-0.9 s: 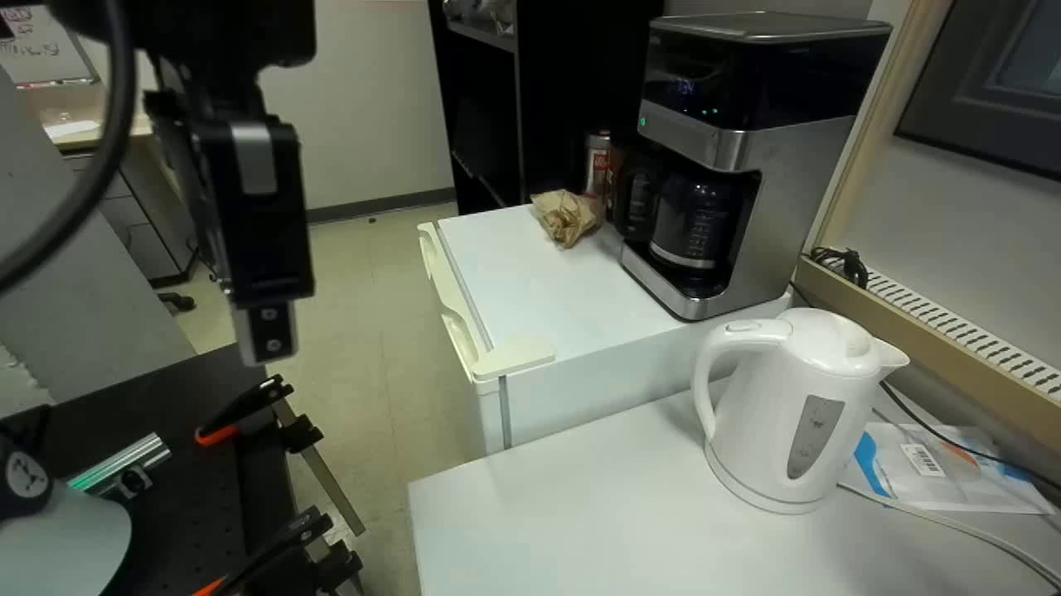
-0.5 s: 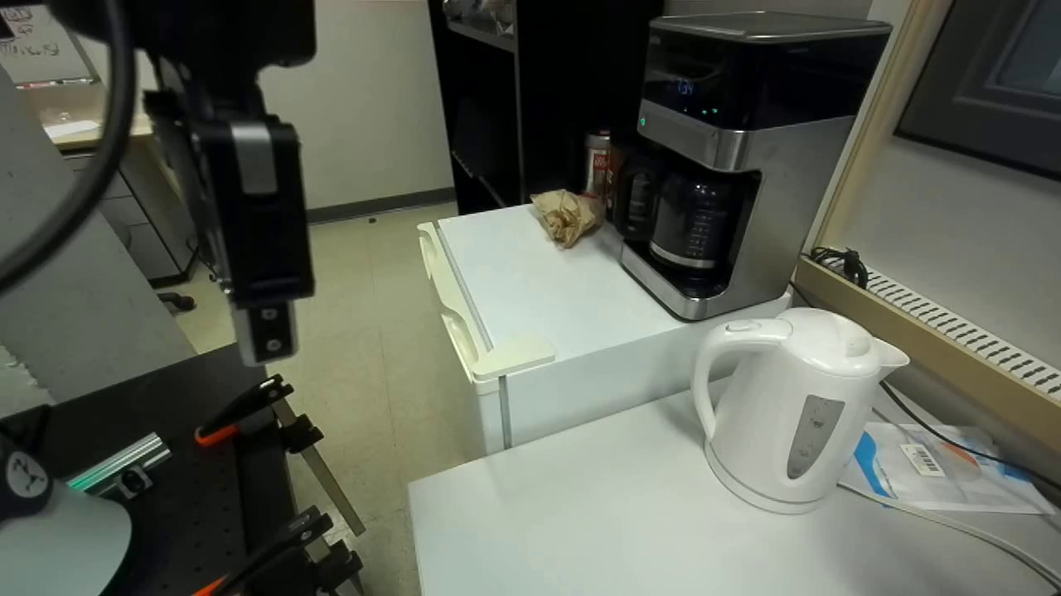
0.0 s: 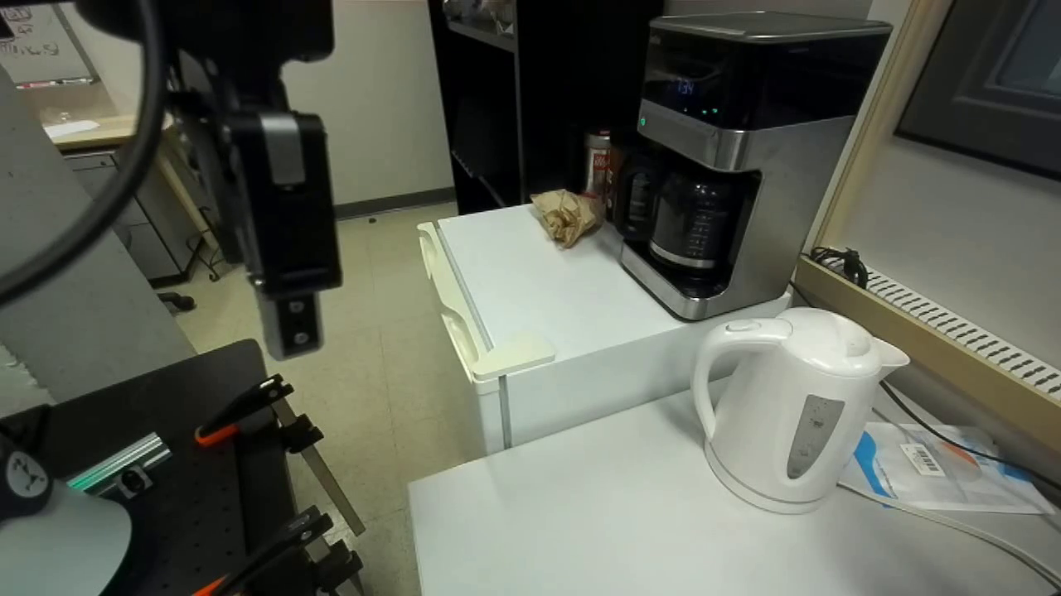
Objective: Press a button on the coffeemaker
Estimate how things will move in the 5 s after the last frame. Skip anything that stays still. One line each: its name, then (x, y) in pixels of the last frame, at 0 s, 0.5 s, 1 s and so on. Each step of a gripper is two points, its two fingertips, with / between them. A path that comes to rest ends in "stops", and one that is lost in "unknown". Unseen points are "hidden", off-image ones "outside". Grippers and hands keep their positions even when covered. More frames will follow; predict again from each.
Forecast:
gripper: (293, 356)/(250, 270) (448, 307)/(367, 267) (539, 244)/(493, 249) (569, 201)/(568, 201) (613, 155)/(612, 155) (645, 131)/(644, 132) (668, 127)/(667, 127) (684, 131)/(683, 132) (699, 128)/(698, 129) stops

